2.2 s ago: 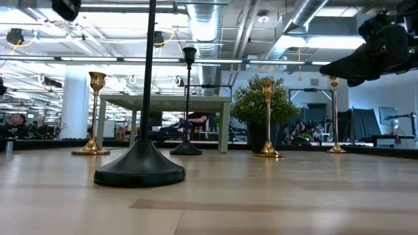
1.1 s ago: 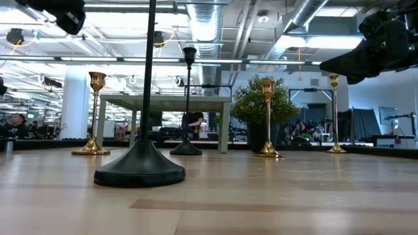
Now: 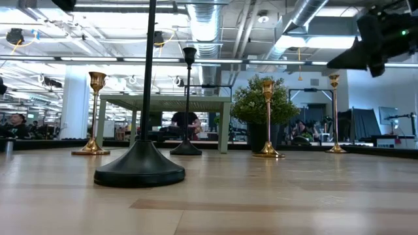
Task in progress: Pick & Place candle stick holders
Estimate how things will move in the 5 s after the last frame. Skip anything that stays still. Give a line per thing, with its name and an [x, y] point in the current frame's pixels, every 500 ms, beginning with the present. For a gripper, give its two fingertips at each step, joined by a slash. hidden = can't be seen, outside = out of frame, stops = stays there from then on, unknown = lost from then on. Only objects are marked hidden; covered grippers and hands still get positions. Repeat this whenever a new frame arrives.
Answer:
robot's right gripper: [328, 65]/[328, 65] [340, 69]/[340, 69] [342, 86]/[343, 86] [338, 87]/[351, 89] [333, 86]/[351, 90] [331, 95]/[350, 96] [325, 98]/[344, 100] [327, 104]/[338, 104] [332, 114]/[336, 114] [323, 110]/[338, 112] [323, 105]/[342, 107]

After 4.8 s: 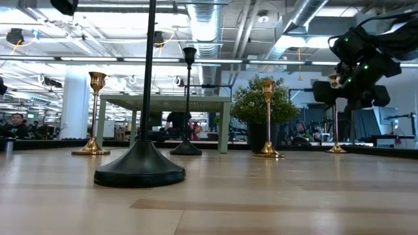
robot's right gripper: [324, 108]/[343, 110] [315, 99]/[332, 103] [295, 77]/[309, 83] [303, 81]/[320, 83] [308, 102]/[325, 102] [312, 105]/[320, 105] [314, 107]/[314, 107] [332, 100]/[332, 100] [332, 104]/[333, 104] [325, 112]/[340, 112] [327, 111]/[343, 111]

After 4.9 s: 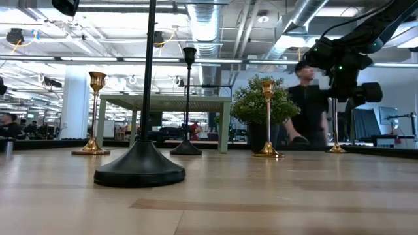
gold candlestick holder: [335, 114] [335, 114] [323, 116] [327, 115] [330, 115] [332, 114] [333, 114] [334, 114] [335, 112] [324, 89] [284, 47]
robot's right gripper: [326, 111]/[344, 111] [323, 109]/[336, 110] [308, 108]/[320, 110] [309, 93]/[321, 95] [316, 101]/[331, 101] [318, 98]/[328, 98] [324, 106]/[335, 104] [329, 107]/[337, 105] [330, 106]/[330, 106] [318, 83]/[318, 83] [277, 32]/[277, 32]

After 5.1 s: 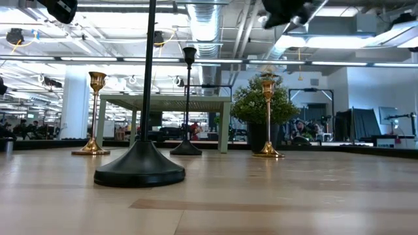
gold candlestick holder: [274, 38] [211, 37] [192, 53] [189, 57] [185, 62] [186, 66] stops
robot's right gripper: [263, 27]/[263, 27] [206, 24]/[206, 24] [186, 41]/[186, 41] [184, 45]/[184, 45] [179, 55]/[179, 55] [181, 59]/[181, 59] [181, 59]/[181, 59] [178, 55]/[178, 55] [179, 56]/[179, 56] [180, 56]/[180, 56] [178, 52]/[179, 54]

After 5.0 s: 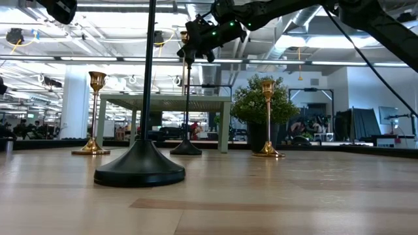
robot's left gripper: outside outside outside outside [98, 9]/[97, 8] outside [108, 23]/[107, 23] [88, 10]/[87, 10] [103, 38]/[103, 38] [131, 20]/[131, 19] [132, 22]/[132, 22]
robot's right gripper: [178, 52]/[179, 54] [181, 55]/[187, 61] [218, 23]/[220, 29] [242, 26]/[242, 26] [267, 28]/[267, 28] [277, 33]/[277, 34] [276, 37]/[276, 37] [275, 35]/[275, 35] [266, 38]/[266, 38] [265, 41]/[265, 41] [262, 48]/[262, 48]

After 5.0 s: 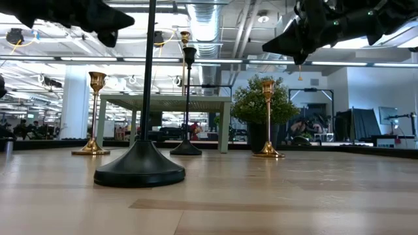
black candlestick holder: [187, 102] [187, 102] [187, 102] [187, 102] [187, 102] [187, 102] [187, 102] [187, 102] [187, 102] [191, 87] [201, 49]
robot's left gripper: [132, 22]/[132, 22] [112, 41]/[112, 41] [110, 50]/[110, 50] [116, 59]/[116, 59] [124, 56]/[123, 56] stops
robot's right gripper: [262, 48]/[262, 48] [253, 47]/[253, 47] [239, 47]/[239, 47] [214, 57]/[214, 57] [211, 57]/[211, 57] [211, 58]/[211, 58] [212, 61]/[212, 61] [202, 59]/[207, 65] [178, 76]/[183, 80] [184, 80]/[185, 80] [200, 26]/[201, 26]

